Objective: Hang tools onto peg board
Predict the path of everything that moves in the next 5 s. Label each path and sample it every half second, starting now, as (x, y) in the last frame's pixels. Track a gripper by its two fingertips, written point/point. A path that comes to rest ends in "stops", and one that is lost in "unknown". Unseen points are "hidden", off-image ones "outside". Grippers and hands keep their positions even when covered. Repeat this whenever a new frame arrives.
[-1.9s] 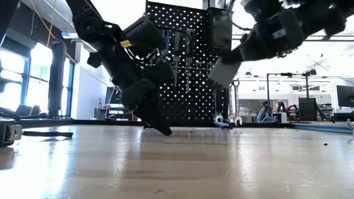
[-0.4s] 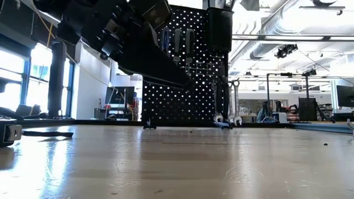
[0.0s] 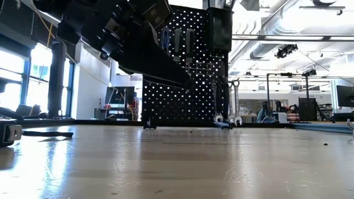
scraper with wide metal blade: (225, 3) (223, 6) (222, 8) (222, 15) (222, 18) stops
robot's left gripper: (196, 76)/(193, 70) (197, 74)/(194, 67) (197, 74)/(194, 68) (197, 73)/(193, 67) (196, 73)/(193, 66) (196, 73)/(192, 65) (185, 88)/(180, 83) (172, 73)/(166, 68) (102, 76)/(93, 70) (63, 96)/(54, 91) (50, 117)/(43, 116)
robot's right gripper: outside outside outside outside outside outside outside outside outside outside (266, 3)/(258, 9)

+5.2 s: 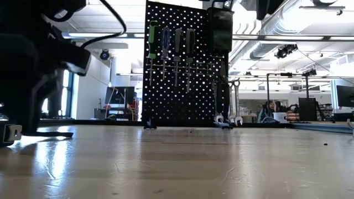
black tape measure with strap: (4, 133) (1, 134) (16, 131) (72, 118) (143, 96) (189, 68) (211, 78) (214, 87) (216, 96) (218, 102) (219, 105)
robot's left gripper: (35, 125)/(27, 124) (23, 136)/(21, 136) (67, 124)/(67, 124) (108, 95)/(108, 95) (152, 57)/(152, 57) (192, 27)/(192, 27) (213, 47)/(213, 47) (232, 60)/(232, 60) (227, 68)/(227, 68) (220, 77)/(220, 77) (223, 78)/(223, 78)
robot's right gripper: (269, 13)/(260, 19) (277, 27)/(268, 31) (274, 26)/(268, 29) (271, 21)/(266, 24) (275, 10)/(269, 15) outside outside outside outside outside outside

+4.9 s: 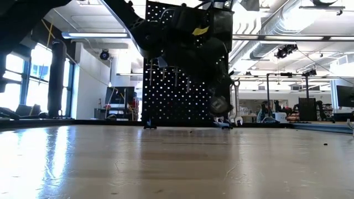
black tape measure with strap: (219, 105) (217, 103) (214, 106) (213, 107) (216, 106) (209, 108) (207, 116) (211, 118) (212, 118) stops
robot's left gripper: (223, 78)/(223, 78) (221, 76)/(221, 76) (218, 78)/(218, 78) (217, 81)/(217, 81) (217, 78)/(217, 78) (212, 83)/(212, 83) (206, 93)/(207, 94) (208, 92)/(214, 98) (209, 91)/(217, 99) (199, 92)/(206, 101) (187, 93)/(192, 102)

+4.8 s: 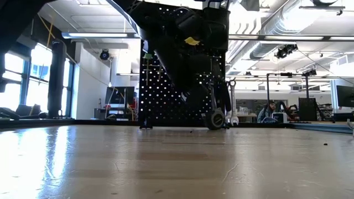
robot's left gripper: (193, 93)/(200, 102) (183, 81)/(184, 91) (168, 2)/(167, 3) outside outside (94, 17)/(87, 7) (97, 32)/(91, 23) (101, 37)/(94, 29) (100, 48)/(92, 40) stops
robot's right gripper: outside outside (314, 21)/(311, 21) (292, 27)/(292, 26) outside outside (290, 8)/(285, 13) (276, 32)/(272, 36) (269, 56)/(269, 60) stops

